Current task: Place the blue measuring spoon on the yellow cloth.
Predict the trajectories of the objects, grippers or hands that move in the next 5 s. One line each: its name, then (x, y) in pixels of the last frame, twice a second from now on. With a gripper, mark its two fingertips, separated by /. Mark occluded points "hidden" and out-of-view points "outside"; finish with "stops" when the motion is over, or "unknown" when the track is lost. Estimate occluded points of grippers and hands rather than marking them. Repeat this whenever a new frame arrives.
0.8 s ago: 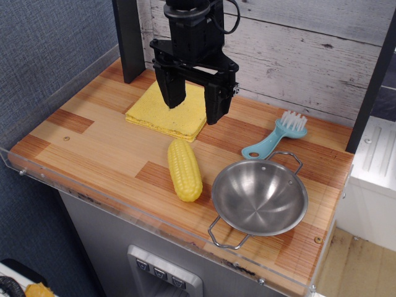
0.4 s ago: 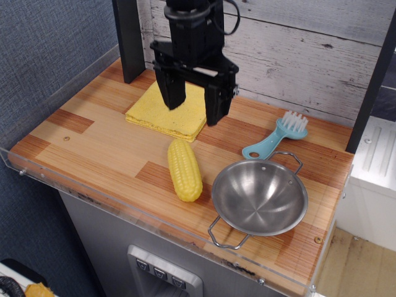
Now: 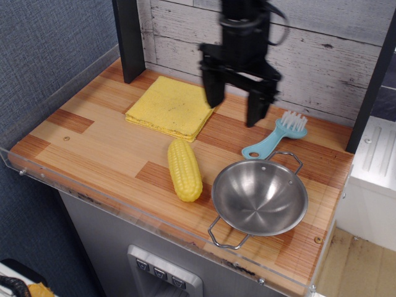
light blue brush: (277, 135) (277, 135) (277, 135) (278, 135) (282, 134) (267, 127) (226, 115) (191, 101) (185, 84) (167, 78) (165, 81)
steel two-handled pan: (259, 198) (259, 198) (259, 198) (259, 198) (259, 198) (258, 208) (257, 211) stops
black gripper: (214, 106)/(251, 125) (259, 109)/(291, 132) (258, 126)/(288, 150) (264, 133)/(288, 151) (269, 137)/(286, 150) (254, 129)/(271, 142) (212, 118)/(230, 128) (177, 106)/(195, 115) (171, 90)/(189, 99) (154, 84)/(171, 92) (151, 87)/(169, 95)

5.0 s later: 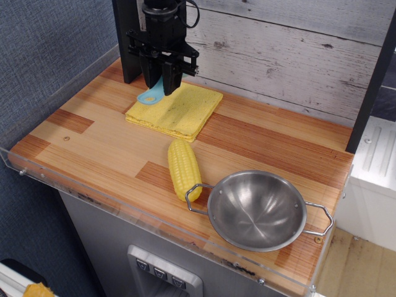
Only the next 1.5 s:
light blue brush: (165, 81) (163, 103) (162, 107) (162, 107)
black gripper: (151, 87)/(169, 95) (144, 85)/(176, 98) (165, 94)/(206, 110) (169, 101)/(214, 116)

